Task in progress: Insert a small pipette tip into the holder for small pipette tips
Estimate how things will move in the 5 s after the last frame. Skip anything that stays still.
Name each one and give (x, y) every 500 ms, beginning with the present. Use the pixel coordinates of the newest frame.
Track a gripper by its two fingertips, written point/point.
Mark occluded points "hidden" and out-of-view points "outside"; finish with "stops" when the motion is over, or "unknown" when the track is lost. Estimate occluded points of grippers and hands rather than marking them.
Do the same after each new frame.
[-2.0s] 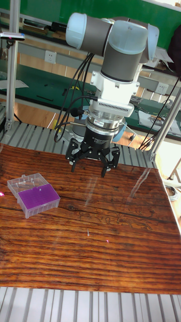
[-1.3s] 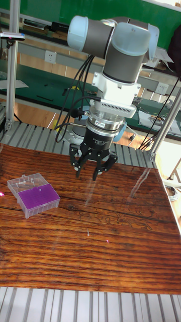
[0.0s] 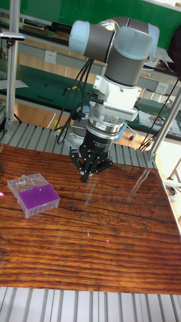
black two-finger gripper: (83, 182)/(85, 182) (86, 186)/(88, 186) (88, 190)/(90, 191) (92, 195)/(95, 196) (95, 198)/(98, 198) (96, 200)/(98, 200) (93, 200)/(95, 200) (88, 199)/(91, 199) (86, 198)/(88, 199) stops

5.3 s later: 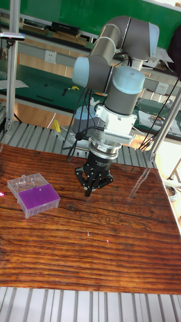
black two-finger gripper: (86, 196)/(88, 197) (89, 198)/(90, 198) (87, 214)/(91, 214) (86, 226)/(92, 227) (87, 232)/(94, 233) (86, 235)/(93, 237) (86, 236)/(92, 238) (86, 237)/(92, 238) (88, 237)/(94, 237) (88, 237)/(94, 238) (88, 238)/(93, 238)

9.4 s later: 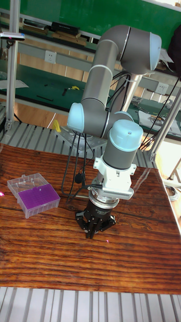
small clear pipette tip: hidden hidden hidden hidden (100, 235) (107, 243) stops
black two-finger gripper: (87, 238)/(91, 239) (88, 238)/(91, 239) (89, 236)/(92, 236) (91, 229)/(93, 230) (93, 218)/(95, 218) (90, 212)/(92, 212) (98, 219)/(100, 219) (106, 226)/(108, 226) (111, 231)/(113, 232) (115, 236)/(118, 236) (111, 233)/(113, 233)

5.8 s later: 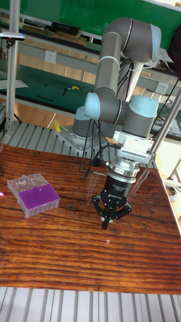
black two-finger gripper: (103, 229)/(105, 229) (101, 228)/(109, 230) (100, 228)/(111, 230) (111, 235)/(120, 238) (109, 237)/(117, 240) (106, 238)/(114, 242) (104, 240)/(112, 243) (104, 240)/(112, 244) (105, 241)/(112, 244) (104, 241)/(111, 244) (103, 240)/(110, 244)

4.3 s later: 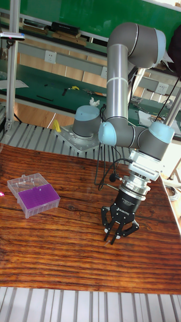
black two-finger gripper: (105, 241)/(112, 244) (104, 240)/(110, 244) (103, 240)/(109, 243) (104, 240)/(109, 243) (104, 240)/(108, 242) (104, 240)/(109, 242) (103, 240)/(108, 243) (103, 240)/(108, 243) (103, 240)/(107, 243) stops

